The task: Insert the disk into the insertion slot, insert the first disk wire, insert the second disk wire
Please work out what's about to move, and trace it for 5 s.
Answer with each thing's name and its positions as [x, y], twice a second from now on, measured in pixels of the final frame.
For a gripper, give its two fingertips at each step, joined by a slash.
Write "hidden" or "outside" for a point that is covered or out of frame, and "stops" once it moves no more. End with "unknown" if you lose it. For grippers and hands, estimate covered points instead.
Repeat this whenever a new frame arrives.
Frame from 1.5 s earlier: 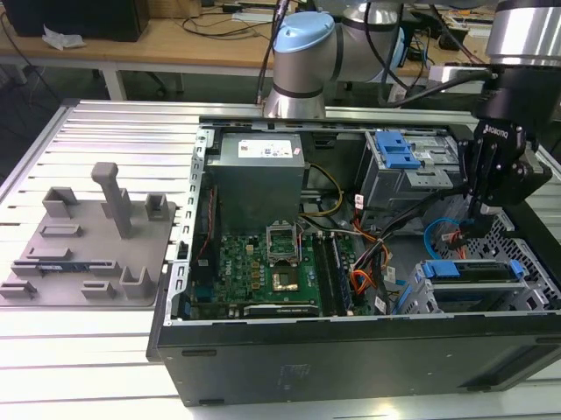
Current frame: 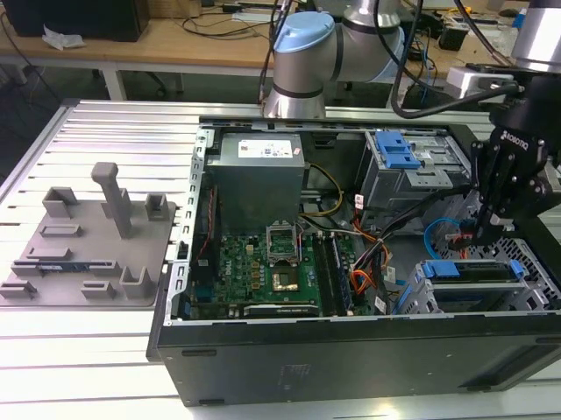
gripper: [484, 235]/[487, 238] [484, 239]/[487, 242] [490, 243]/[493, 247] [495, 246]/[498, 249] [498, 246]/[501, 250] [495, 243]/[499, 246] stops

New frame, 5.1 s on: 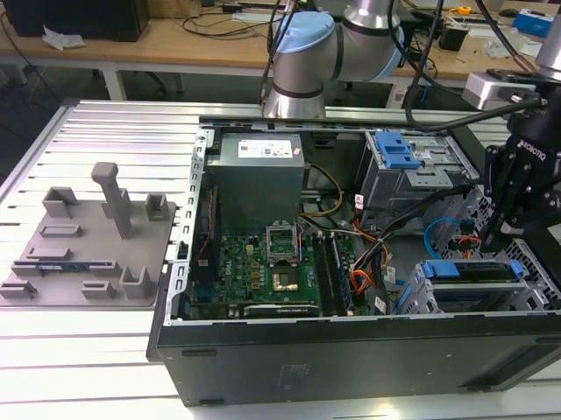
gripper: [494, 241]/[497, 245] [495, 244]/[497, 248] [495, 244]/[498, 248] [494, 245]/[497, 249] [494, 245]/[497, 249] [494, 245]/[497, 249] [494, 245]/[497, 249] [496, 248]/[499, 252] stops

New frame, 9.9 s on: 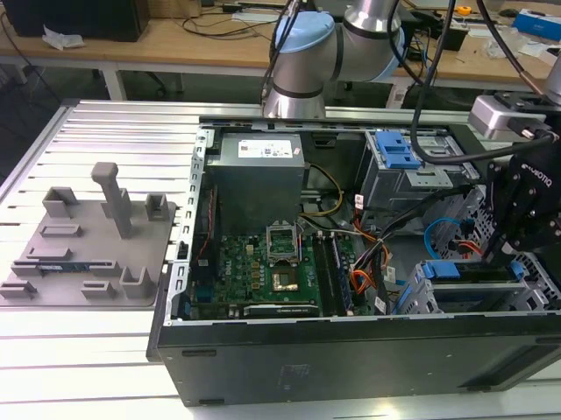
gripper: [494, 258]/[498, 262] [493, 261]/[496, 265] [495, 245]/[508, 262] [505, 231]/[519, 248] [505, 231]/[519, 248] [505, 231]/[519, 248] [505, 230]/[519, 248] [505, 230]/[519, 247] [502, 225]/[516, 241] [495, 212]/[510, 225] [483, 210]/[497, 221]

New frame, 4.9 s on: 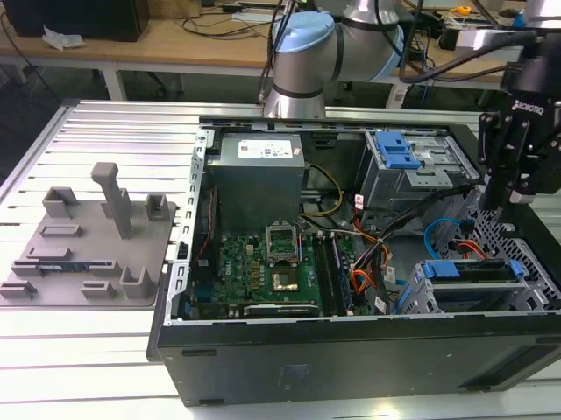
gripper: [487, 210]/[501, 221] [467, 210]/[481, 222] [472, 212]/[489, 223] [458, 215]/[475, 226] [457, 216]/[473, 227] [457, 216]/[472, 227] [458, 219]/[474, 229] [460, 220]/[476, 231] stops

